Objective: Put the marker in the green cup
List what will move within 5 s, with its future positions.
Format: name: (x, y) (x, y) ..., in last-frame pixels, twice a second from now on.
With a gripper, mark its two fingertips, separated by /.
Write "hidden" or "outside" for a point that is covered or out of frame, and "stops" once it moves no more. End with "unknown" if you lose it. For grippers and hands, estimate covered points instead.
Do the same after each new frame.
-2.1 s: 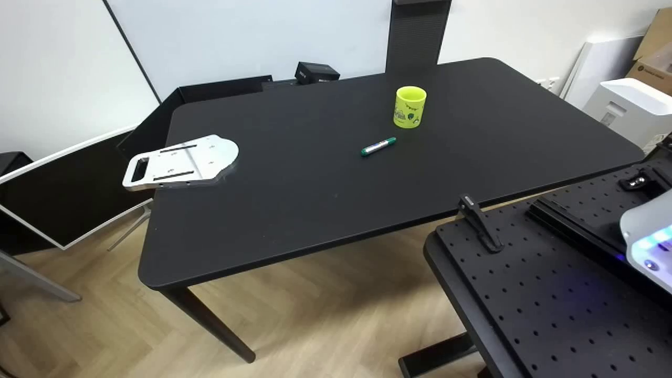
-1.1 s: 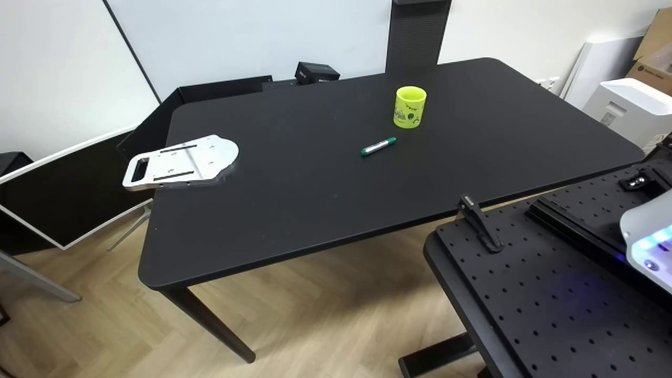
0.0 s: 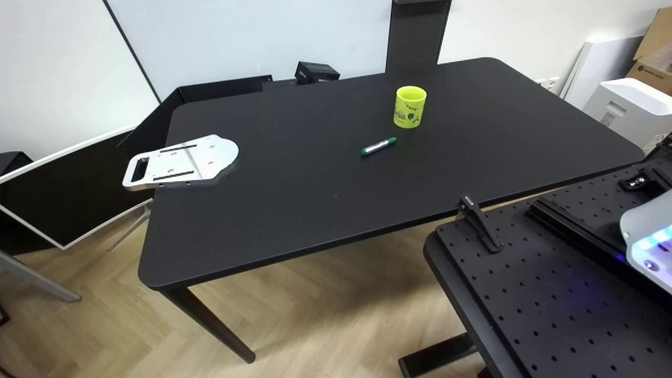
gripper: outside outside (443, 17)/outside (424, 31)/(391, 15) (425, 30)/(392, 14) (426, 31)/(393, 15) (428, 35)/(398, 20) (410, 59)/(383, 45) (401, 81)/(376, 67) (400, 95)/(377, 81) (404, 112)/(382, 98)

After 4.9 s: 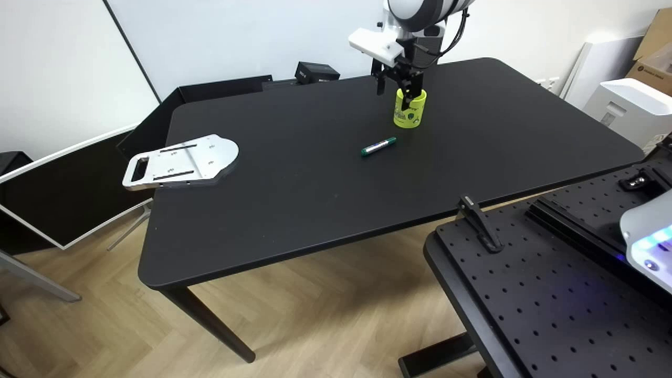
green and white marker: (378, 146) (378, 146) (378, 146) (378, 146) (378, 146) (381, 148) (383, 143) (386, 122) (393, 100) (411, 79) (420, 69)
gripper: (403, 107)/(381, 93) (407, 118)/(385, 104) (408, 120)/(386, 106) (404, 138)/(386, 121) (404, 148)/(390, 132) (401, 150)/(395, 143) (401, 146)/(398, 143) (398, 124)/(395, 121) (413, 91)/(408, 89) (430, 61)/(424, 60) (434, 49)/(429, 48)

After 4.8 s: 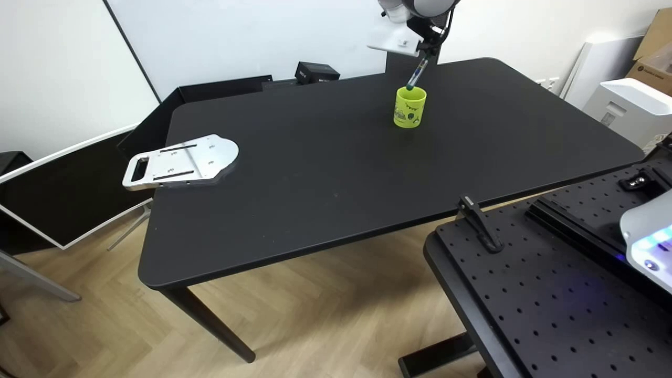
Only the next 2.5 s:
green and white marker: (418, 71) (423, 66) (424, 78) (421, 91) (414, 101) (414, 102)
gripper: (433, 52)/(428, 51) (437, 47)/(432, 46) (439, 56)/(434, 55) (437, 73)/(431, 71) (440, 74)/(421, 70) (439, 73)/(414, 67)

